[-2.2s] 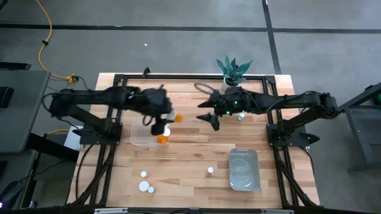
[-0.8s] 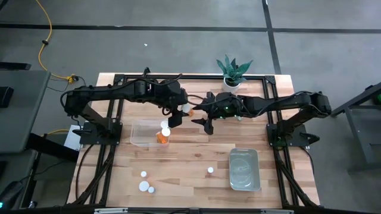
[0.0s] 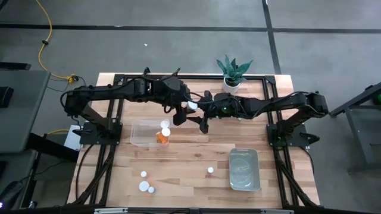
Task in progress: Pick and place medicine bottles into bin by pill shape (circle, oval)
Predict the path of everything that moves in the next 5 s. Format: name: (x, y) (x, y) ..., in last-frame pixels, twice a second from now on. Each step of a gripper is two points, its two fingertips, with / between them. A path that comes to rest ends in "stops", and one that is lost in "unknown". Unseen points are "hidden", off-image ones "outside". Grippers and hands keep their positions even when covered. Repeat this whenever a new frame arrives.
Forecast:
orange pill bottle with white cap: (192, 106) (189, 107) (186, 108) (207, 127) (228, 147) (212, 131) (171, 119) (152, 123) (151, 128) stops
robot's left gripper: (194, 103)/(195, 111) (191, 100)/(192, 109) (189, 105)/(190, 114) (209, 123)/(209, 132) (239, 152)/(237, 161) (215, 128)/(213, 136) (171, 112)/(172, 120) (152, 121)/(154, 128) (153, 124)/(154, 132) (153, 125)/(155, 135) (154, 110)/(156, 122)
robot's right gripper: (187, 118)/(188, 108) (187, 116)/(189, 106) (196, 112)/(198, 100) (210, 98)/(214, 86) (226, 82)/(232, 71) (223, 84)/(229, 74) stops

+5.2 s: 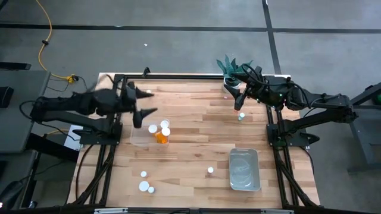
orange pill bottle with white cap: (144, 186) (144, 186) (144, 186) hidden hidden hidden hidden hidden (149, 143) (143, 135) (144, 135)
small pink bottle with white cap: (144, 175) (144, 175) (144, 175) hidden hidden hidden hidden hidden (145, 163) stops
robot's left gripper: (154, 96)/(158, 109) (157, 92)/(159, 105) (157, 143)/(149, 156) (148, 183)/(136, 194) (150, 182)/(142, 194) (148, 181)/(140, 193) (148, 181)/(143, 190) (145, 167)/(141, 175) (149, 129)/(149, 138) (138, 131)/(141, 138) (141, 131)/(144, 138)
robot's right gripper: (224, 84)/(231, 74) (224, 86)/(230, 75) (224, 87)/(230, 77) (224, 92)/(231, 82) stops

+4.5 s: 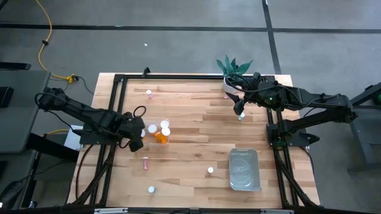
small red bottle with white cap: hidden hidden hidden hidden (238, 109) (239, 109) (240, 110) (243, 115) stops
robot's left gripper: (139, 131)/(142, 138) (141, 131)/(144, 138) (142, 128)/(146, 139) (155, 99)/(159, 112) (162, 96)/(163, 106) (152, 86)/(153, 96) (151, 85)/(152, 94) stops
robot's right gripper: (226, 92)/(232, 83) (226, 92)/(232, 82) (226, 92)/(232, 82) (226, 92)/(233, 83) (227, 92)/(235, 87) (235, 105)/(244, 102) (234, 104)/(241, 101) (235, 108)/(242, 106) (238, 112)/(245, 110) (238, 116)/(245, 114) (238, 118)/(245, 117)

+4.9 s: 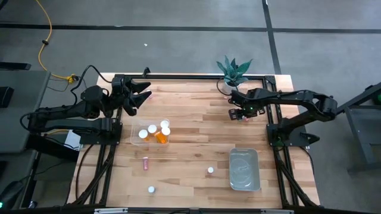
small green bottle with white cap: (241, 117) (241, 117) (240, 117) (224, 125) (237, 128) hidden hidden (236, 156) stops
robot's right gripper: (239, 118)/(246, 117) (237, 116)/(243, 116) (238, 116)/(241, 116) (227, 123)/(228, 122) (237, 152)/(239, 148) (239, 160)/(242, 158) (233, 157)/(238, 154) (232, 140)/(238, 135) (240, 120)/(247, 116) (242, 119)/(248, 115) (244, 122)/(249, 118)

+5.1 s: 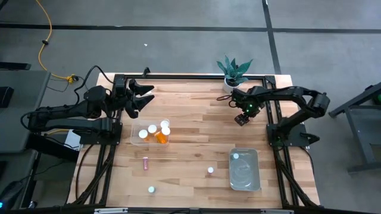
small red bottle with white cap: hidden hidden hidden (225, 107) (223, 113) hidden hidden hidden hidden hidden (237, 167)
robot's left gripper: (154, 87)/(154, 96) (154, 87)/(154, 96) (154, 87)/(154, 96) (155, 89)/(154, 99) (155, 89)/(155, 99) (155, 89)/(155, 99) (155, 89)/(155, 99) (155, 89)/(155, 99) (155, 89)/(155, 99) (156, 93)/(156, 103) (156, 92)/(155, 102)
robot's right gripper: (244, 122)/(250, 118) (246, 121)/(249, 119) (238, 122)/(240, 120) (223, 110)/(224, 108) (226, 128)/(227, 126) (252, 174)/(253, 170) (243, 168)/(244, 163) (245, 172)/(245, 164) (225, 132)/(228, 124) (192, 108)/(195, 100) (199, 107)/(203, 99)

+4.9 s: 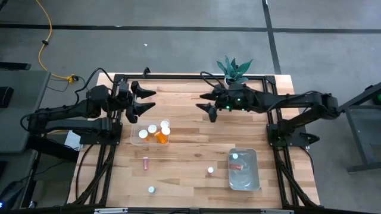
small purple-pink bottle with white cap: (149, 94) (149, 94) (149, 94) (149, 94) (149, 94) (149, 94) (149, 94) (162, 88) (172, 101) (185, 118) (205, 135)
robot's left gripper: (156, 93)/(155, 103) (155, 88)/(156, 99) (158, 92)/(159, 102) (148, 82)/(156, 85) (145, 89)/(154, 91) (145, 92)/(154, 93) (147, 92)/(151, 93) (159, 83)/(162, 84) (172, 101)/(173, 104) (174, 110)/(174, 113) (194, 125)/(194, 129)
robot's right gripper: (196, 105)/(199, 98) (209, 113)/(211, 107) (213, 110)/(214, 102) (213, 106)/(215, 98) (213, 108)/(215, 101) (213, 107)/(216, 100) (213, 108)/(216, 101) (213, 108)/(216, 101) (213, 109)/(214, 102) (213, 109)/(214, 102) (215, 102)/(216, 95)

